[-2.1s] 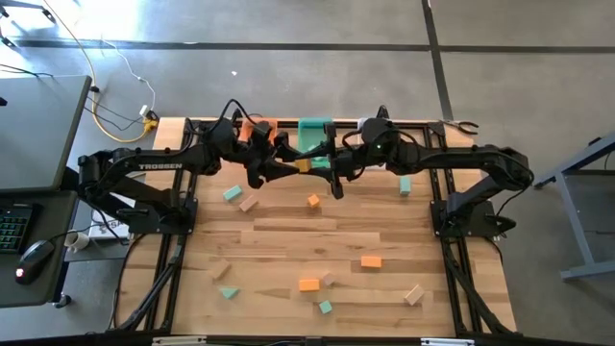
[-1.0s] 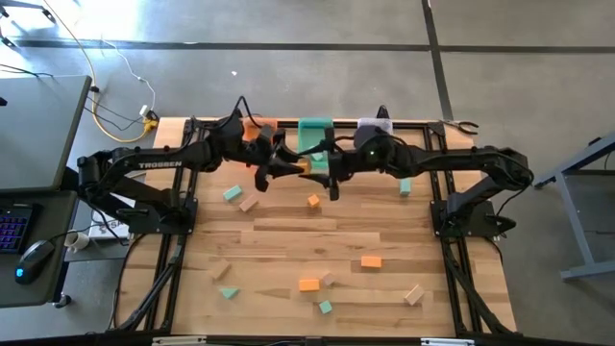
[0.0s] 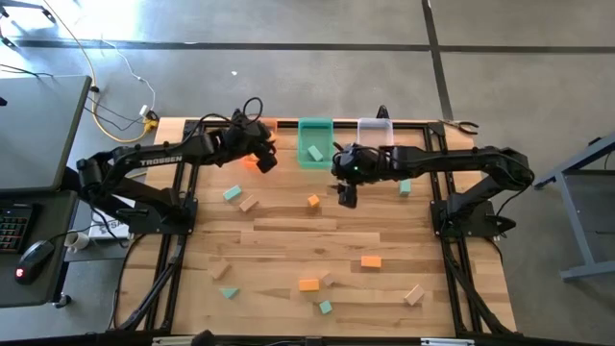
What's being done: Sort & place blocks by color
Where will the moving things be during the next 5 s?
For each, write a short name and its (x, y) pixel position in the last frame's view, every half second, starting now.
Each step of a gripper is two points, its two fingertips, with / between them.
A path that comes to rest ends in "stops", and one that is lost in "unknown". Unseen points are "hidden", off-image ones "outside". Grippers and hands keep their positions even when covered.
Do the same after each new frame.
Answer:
orange rectangular block: (271, 137) hidden hidden hidden hidden (258, 155) (258, 155) (259, 155) (259, 155) (259, 155) hidden
teal rectangular block: (405, 185) (405, 185) hidden hidden hidden hidden hidden hidden hidden (326, 137) (317, 144)
robot's left gripper: (267, 135)/(271, 140) (259, 133)/(263, 137) (257, 137)/(261, 141) (255, 134)/(260, 140) (254, 132)/(262, 140) (257, 128)/(265, 136) (261, 129)/(268, 137) (273, 140)/(278, 149) (287, 147)/(292, 158) (297, 137)/(302, 150) (274, 155)/(279, 168)
robot's right gripper: (332, 187)/(336, 172) (362, 189)/(371, 177) (378, 191)/(389, 182) (394, 189)/(408, 184) (398, 185)/(413, 183) (404, 189)/(416, 189) (404, 189)/(410, 188) (379, 186)/(385, 184) (354, 174)/(359, 171) (330, 150)/(334, 146) (317, 151)/(321, 147)

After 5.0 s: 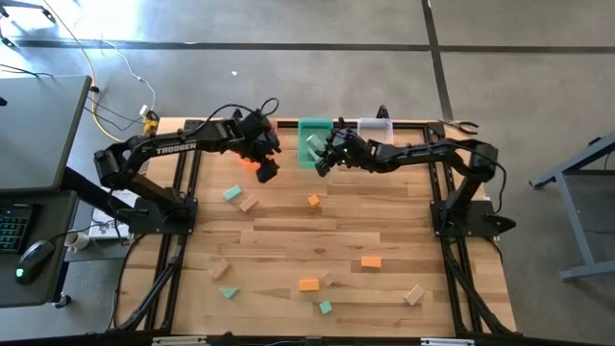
plain wooden block: (248, 203) (248, 203) hidden hidden hidden hidden hidden hidden (272, 216) (285, 215) (300, 215)
robot's left gripper: (273, 155)/(278, 168) (251, 176)/(257, 189) (241, 186)/(247, 199) (241, 190)/(249, 202) (243, 193)/(251, 204) (241, 197)/(250, 209) (239, 201)/(247, 213) (244, 206)/(246, 211) (259, 218)/(260, 223) (281, 217)/(280, 222) (298, 221)/(296, 225)
robot's right gripper: (317, 152)/(321, 148) (319, 148)/(324, 145) (317, 148)/(322, 144) (317, 138)/(322, 133) (316, 138)/(321, 132) (314, 141)/(319, 134) (314, 140)/(319, 134) (314, 145)/(318, 138) (316, 164)/(318, 154) (318, 203)/(315, 192) (316, 219)/(312, 209)

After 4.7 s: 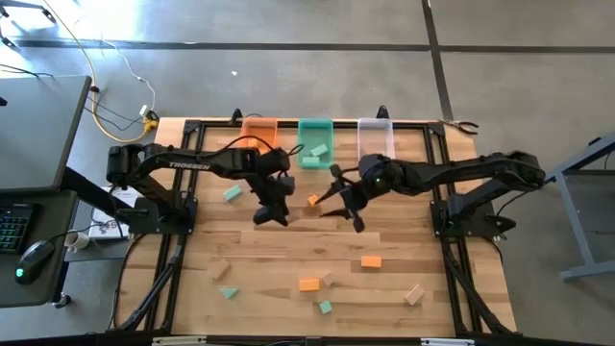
plain wooden block: (292, 214) (304, 215) (307, 215) (310, 214) hidden hidden hidden hidden hidden hidden hidden
robot's left gripper: (289, 219)/(287, 224) (301, 219)/(298, 224) (304, 219)/(300, 224) (307, 218)/(303, 222) (314, 209)/(309, 217) (313, 183)/(312, 195) (299, 174)/(300, 186) (285, 180)/(286, 192) stops
robot's right gripper: (320, 215)/(315, 204) (314, 219)/(310, 209) (312, 220)/(308, 209) (308, 217)/(305, 209) (307, 213)/(306, 210) (316, 197)/(316, 195) (336, 168)/(337, 166) (360, 136)/(361, 134) (375, 143)/(377, 142) (377, 150)/(381, 148) (376, 149)/(382, 146)

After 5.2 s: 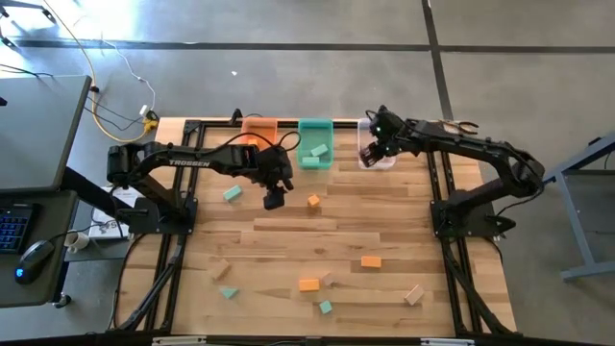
teal cube: (326, 307) (326, 307) (326, 307) (326, 307) (326, 307) (326, 307) (326, 307) (326, 307) (326, 308) (326, 308) (319, 278)
robot's left gripper: (284, 179)/(286, 191) (274, 182)/(277, 194) (263, 195)/(266, 207) (256, 212)/(259, 225) (254, 224)/(259, 236) (255, 226)/(260, 238) (255, 226)/(260, 238) (258, 227)/(263, 239) (258, 226)/(263, 239) (259, 226)/(263, 238) (260, 220)/(265, 233)
robot's right gripper: (370, 152)/(376, 148) (344, 188)/(347, 182) (334, 227)/(335, 219) (325, 262)/(322, 248) (330, 303)/(323, 289) (327, 314)/(321, 301) (327, 314)/(321, 301) (328, 314)/(322, 301) (327, 316)/(321, 303) (326, 315)/(322, 308) (318, 300)/(314, 293)

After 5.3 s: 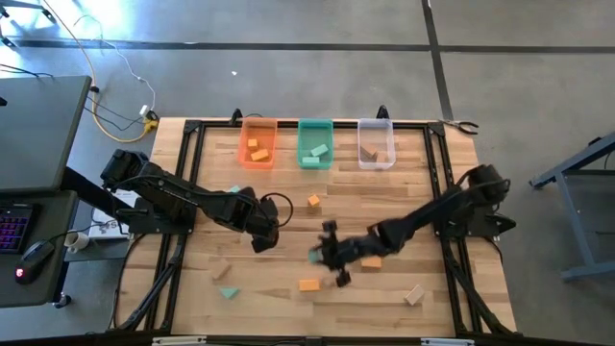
teal cube: (314, 256) (311, 188) (315, 149) (319, 140) hidden hidden hidden hidden hidden (325, 161) (325, 161)
robot's left gripper: (262, 213)/(267, 226) (267, 209)/(272, 222) (279, 221)/(282, 234) (243, 240)/(248, 253) (220, 251)/(225, 264) (215, 256)/(222, 268) (214, 263)/(222, 274) (215, 265)/(222, 276) (216, 264)/(218, 270) (241, 261)/(243, 267) (279, 244)/(280, 250)
robot's right gripper: (312, 259)/(310, 252) (307, 187)/(308, 180) (312, 148)/(315, 142) (316, 146)/(319, 141) (317, 147)/(321, 143) (314, 151)/(321, 143) (311, 159)/(317, 150) (310, 157)/(316, 148) (314, 174)/(317, 162) (316, 213)/(313, 199) (313, 229)/(309, 214)

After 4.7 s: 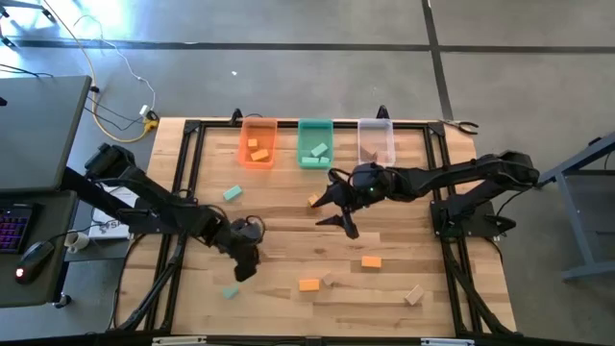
plain wooden block: hidden (289, 234) (298, 225) (303, 214) (306, 207) (308, 201) (316, 195) hidden hidden hidden hidden
robot's left gripper: (258, 255)/(259, 260) (288, 236)/(289, 243) (304, 221)/(304, 229) (308, 210)/(309, 219) (309, 205)/(310, 213) (305, 196)/(308, 211) (291, 194)/(295, 209) (285, 197)/(288, 212) stops
robot's right gripper: (316, 224)/(312, 209) (310, 227)/(307, 211) (307, 221)/(303, 203) (302, 226)/(299, 209) (300, 216)/(299, 207) (302, 208)/(302, 201) (323, 188)/(324, 182) (350, 151)/(355, 146) (368, 137)/(373, 134) (368, 142)/(374, 138) (372, 141)/(383, 134)

